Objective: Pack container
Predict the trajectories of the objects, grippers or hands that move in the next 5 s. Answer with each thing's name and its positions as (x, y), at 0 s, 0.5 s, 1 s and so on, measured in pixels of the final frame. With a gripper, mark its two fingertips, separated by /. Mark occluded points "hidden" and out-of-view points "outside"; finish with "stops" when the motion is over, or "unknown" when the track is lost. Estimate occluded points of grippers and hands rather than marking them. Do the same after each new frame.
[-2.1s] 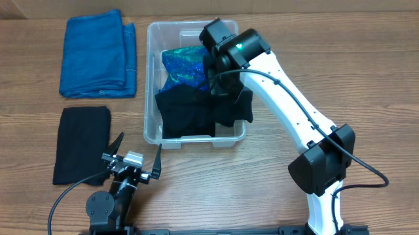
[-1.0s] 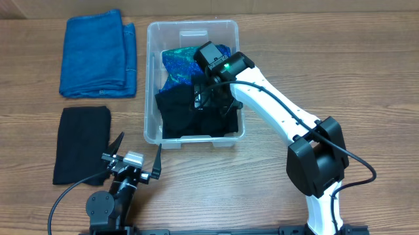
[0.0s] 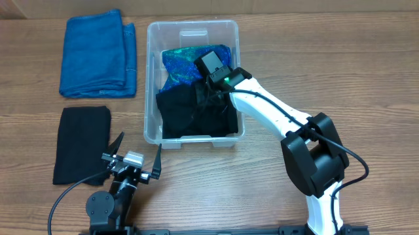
robot's right gripper: (205, 99)/(205, 99) (196, 80)/(199, 79) (202, 89)/(204, 89) (225, 66)/(230, 65) (220, 82)/(225, 81) (212, 85)/(218, 83) (191, 92)/(197, 91) (206, 97)/(215, 95) (211, 129)/(221, 126) (192, 96)/(203, 93) (191, 94)/(201, 92)

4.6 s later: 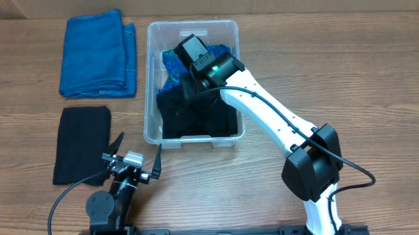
robot's left gripper: (124, 134)/(159, 145) (124, 134)/(159, 145) (124, 134)/(159, 145) (124, 134)/(159, 145) (124, 134)/(159, 145) (124, 134)/(159, 145) (101, 126)/(145, 135) (40, 36)/(86, 40) (37, 59)/(63, 51) (57, 85)/(79, 76) (55, 87)/(78, 77)
robot's right gripper: (189, 89)/(200, 86) (191, 95)/(201, 93) (186, 57)/(219, 50) (355, 30)/(387, 53) (362, 47)/(387, 69) (368, 47)/(394, 69) stops

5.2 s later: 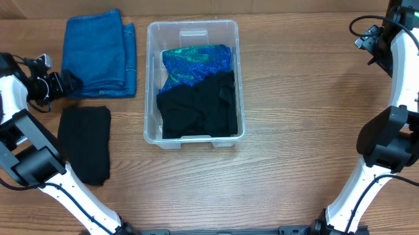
folded black cloth: (82, 145) (82, 145) (82, 145) (82, 145) (79, 144) (75, 140) (78, 135) (82, 133) (84, 134) (85, 134) (76, 118)
robot's left gripper: (60, 92)/(81, 81) (37, 125)/(62, 109) (58, 152)/(84, 139) (56, 147)/(83, 140) (54, 144)/(82, 138) (49, 145)/(75, 136) (60, 128)/(80, 120) (64, 132)/(84, 123) (65, 134)/(85, 127) (77, 134)/(83, 131) (79, 128)/(80, 127)

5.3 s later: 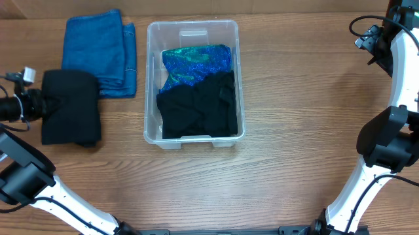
folded black cloth: (71, 108) (77, 54) (162, 26) (217, 62) (207, 65) (213, 59) (210, 52) (201, 44) (201, 45) (202, 50) (205, 40)
robot's left gripper: (62, 100)/(63, 99) (67, 47)/(68, 47) (160, 14)/(162, 13) (218, 51)/(220, 50) (204, 53)/(206, 52) (207, 47)/(209, 45) (189, 43)/(189, 41) (179, 39)/(179, 36) (181, 40)/(181, 37) (187, 45)/(184, 11) (203, 27)/outside

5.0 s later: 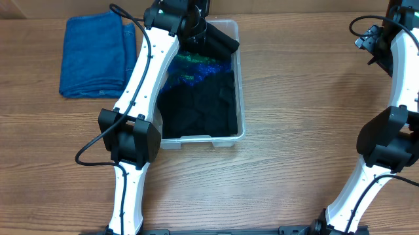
folded black cloth: (205, 40) (201, 49) (197, 57) (194, 61) stops
robot's left gripper: (203, 27)/outside (210, 16)/outside (204, 9)/(204, 8) (208, 58)/(208, 58) (205, 45)/(205, 45) (196, 60)/(196, 60) (191, 60)/(191, 60) (207, 51)/(207, 51) (212, 62)/(212, 62) (185, 50)/(185, 50) (186, 62)/(186, 62)

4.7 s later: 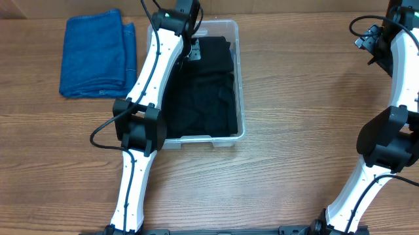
folded blue jeans: (98, 55) (98, 55) (98, 55) (98, 55) (99, 55) (102, 61) (104, 65) (104, 65) (104, 65) (104, 64) (126, 54)
robot's left gripper: (186, 61)/(186, 61) (173, 51)/(179, 49) (51, 23)/(81, 5) (76, 44)/(76, 44) (91, 71)/(91, 71) (110, 88)/(110, 88) (88, 60)/(97, 51) (58, 87)/(80, 67) (74, 82)/(94, 67) (77, 79)/(95, 65) (74, 64)/(75, 62)

